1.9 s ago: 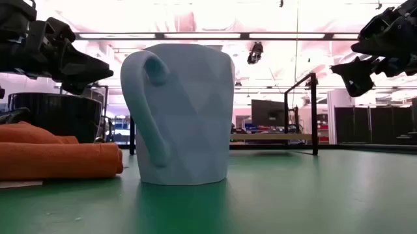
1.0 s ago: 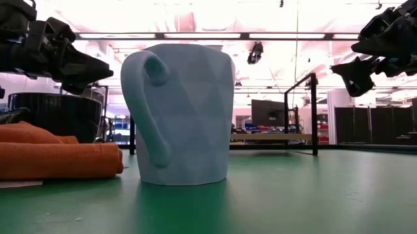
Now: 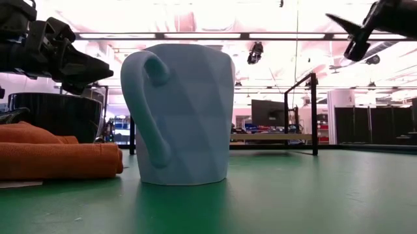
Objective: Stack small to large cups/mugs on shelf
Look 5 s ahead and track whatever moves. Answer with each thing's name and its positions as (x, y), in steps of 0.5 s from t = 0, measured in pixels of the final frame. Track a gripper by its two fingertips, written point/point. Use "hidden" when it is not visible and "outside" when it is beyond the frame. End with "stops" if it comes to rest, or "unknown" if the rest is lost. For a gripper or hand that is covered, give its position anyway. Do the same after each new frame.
purple translucent tumbler: hidden hidden hidden hidden hidden hidden hidden hidden hidden (310, 57) (281, 77)
robot's right gripper: outside/(323, 15) outside outside outside outside outside outside outside outside (309, 32)/(309, 32) (292, 60)/(292, 60)

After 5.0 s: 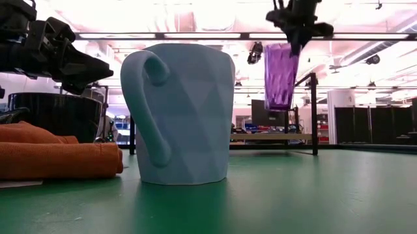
purple translucent tumbler: (281, 77) (272, 97) (277, 99) (278, 99) (279, 99) (280, 99) (283, 99) stops
robot's right gripper: (292, 60)/(292, 60) (282, 78)/(282, 78) (286, 81)/(286, 81) (287, 80)/(288, 80) (285, 80)/(288, 81) (285, 72)/(291, 74) (300, 70)/(305, 71) (308, 19)/(314, 26) outside outside outside

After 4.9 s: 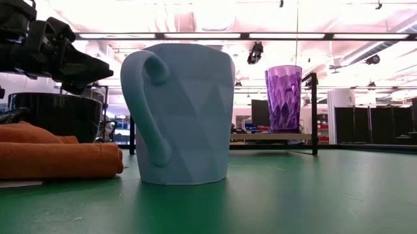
teal plastic cup: hidden hidden (337, 46) (241, 43) (242, 70) (243, 98) (244, 99) (246, 101) (246, 102) (245, 104) (244, 106)
robot's right gripper: outside outside (320, 14)/(320, 14) (249, 34)/(249, 34) (247, 53)/(247, 53) (246, 84)/(246, 84) (248, 88)/(248, 88) (250, 87)/(250, 87) (248, 89)/(248, 89) (246, 87)/(248, 89) (249, 50)/(251, 53)

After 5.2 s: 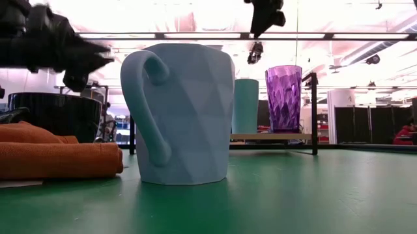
light blue faceted mug: (180, 114) (180, 114) (180, 114) (180, 114) (180, 114) (176, 96) (170, 65) (164, 35) (180, 42) (193, 54) (204, 66)
robot's left gripper: (111, 61)/(109, 53) (103, 19)/(99, 7) (117, 22)/(114, 10) (94, 14)/(89, 3) outside (64, 1)/outside (68, 8)/outside (71, 19)/(67, 10) (93, 17)/(90, 8) outside (168, 28)/(168, 25)
robot's right gripper: (252, 35)/(255, 39) (252, 22)/(254, 27) outside/(256, 3) (217, 41)/(223, 50) (211, 61)/(222, 73) (200, 78)/(214, 92) (215, 117)/(227, 126) (186, 72)/(187, 73) (195, 47)/(196, 47) (206, 69)/(206, 69) (215, 74)/(215, 75)

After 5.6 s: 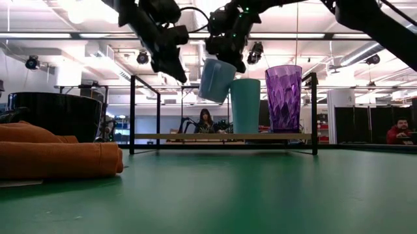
light blue faceted mug: (216, 81) (208, 91) (206, 98) (208, 106) (212, 114) (207, 113) stops
robot's left gripper: (184, 79)/(185, 78) (178, 86)/(179, 85) (178, 97)/(180, 96) (179, 100)/(180, 99) (178, 101)/(180, 100) (178, 101)/(179, 101) (177, 98)/(178, 98) (173, 85)/(175, 85) (168, 79)/(169, 78) (181, 97)/(183, 96) (181, 87)/(182, 86)
robot's right gripper: (220, 83)/(220, 84) (208, 94)/(208, 94) (210, 101)/(210, 101) (217, 106)/(217, 107) (214, 110)/(216, 111) (210, 107)/(212, 110) (210, 108)/(213, 110) (209, 96)/(212, 98) (213, 78)/(216, 80) (218, 75)/(220, 77) (222, 74)/(224, 75)

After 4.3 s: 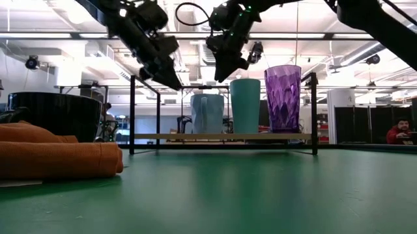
wide black mug: (49, 127) (49, 127) (49, 127) (49, 127) (49, 127) (49, 127) (49, 127) (49, 127) (49, 126) (60, 99) (76, 98)
robot's left gripper: (178, 86)/(180, 85) (184, 99)/(185, 98) (143, 69)/(144, 67) (92, 82)/(94, 80) (78, 87)/(78, 84) (51, 79)/(53, 72) (51, 96)/(53, 91) (53, 97)/(55, 92) (51, 117)/(52, 115) (71, 100)/(71, 100) (52, 93)/(52, 93)
robot's right gripper: (216, 80)/(218, 82) (220, 73)/(223, 74) (224, 75)/(226, 76) (223, 74)/(229, 77) (230, 76)/(235, 79) stops

